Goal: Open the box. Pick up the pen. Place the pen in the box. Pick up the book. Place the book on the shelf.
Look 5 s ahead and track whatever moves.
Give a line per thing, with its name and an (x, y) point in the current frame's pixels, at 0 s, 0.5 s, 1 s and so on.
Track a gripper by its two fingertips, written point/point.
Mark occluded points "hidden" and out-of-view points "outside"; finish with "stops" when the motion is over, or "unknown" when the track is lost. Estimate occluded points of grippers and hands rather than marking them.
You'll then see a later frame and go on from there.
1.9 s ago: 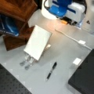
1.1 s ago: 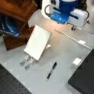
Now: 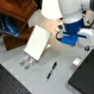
gripper: (74, 46)/(86, 50) (78, 52)/(90, 53) (76, 55)/(87, 55) (73, 58)/(83, 58) (73, 62)/(82, 61) (74, 62)/(83, 61) (75, 62)/(84, 61) (76, 63)/(84, 62) (78, 63)/(81, 62) (79, 62)/(80, 62) (80, 61)/(81, 61)

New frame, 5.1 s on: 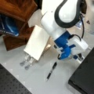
black box lid with white handle: (86, 73) (89, 78) (91, 82) (92, 82) hidden hidden hidden hidden hidden hidden hidden
gripper: (81, 60)/(82, 60) (85, 58)/(86, 58) outside outside outside outside outside outside outside outside outside

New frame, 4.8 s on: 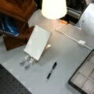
gripper: outside outside outside (81, 43)/outside (71, 38)/(86, 35) (64, 37)/(80, 38) (58, 42)/(75, 42) (54, 44)/(69, 41) (55, 50)/(69, 44) (51, 57)/(66, 53) (47, 64)/(60, 61)

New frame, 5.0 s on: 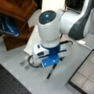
black and silver pen: (51, 71) (51, 71) (51, 71) (51, 71) (51, 71) (51, 71) (51, 71) (51, 71) (51, 71) (52, 70) (56, 65)
gripper: (47, 64)/(60, 61) (44, 68)/(57, 64) (44, 69)/(57, 66) (45, 71)/(58, 68) (46, 72)/(58, 69) (46, 72)/(58, 69) (45, 72)/(58, 69) (48, 72)/(54, 70) (51, 71)/(52, 71) (51, 69)/(53, 69) (55, 64)/(57, 64)

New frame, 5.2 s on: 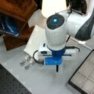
black and silver pen: (57, 63) (67, 59) (80, 61) (84, 64) (89, 67) (92, 70) (92, 71) (92, 72) (91, 72) stops
gripper: (57, 62)/(59, 62) (66, 59)/(68, 59) (79, 60)/(81, 61) (90, 61)/(92, 62) outside outside outside outside (92, 68)/outside (91, 65)/outside (90, 60)/outside

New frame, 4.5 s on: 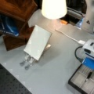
gripper: (91, 65)/outside (90, 60)/outside (81, 51)/outside (76, 47)/(91, 53) (68, 42)/(82, 49) (61, 38)/(74, 46) (58, 36)/(70, 45) (53, 34)/(65, 43) (50, 34)/(61, 44) (48, 35)/(57, 44) (47, 34)/(55, 42)

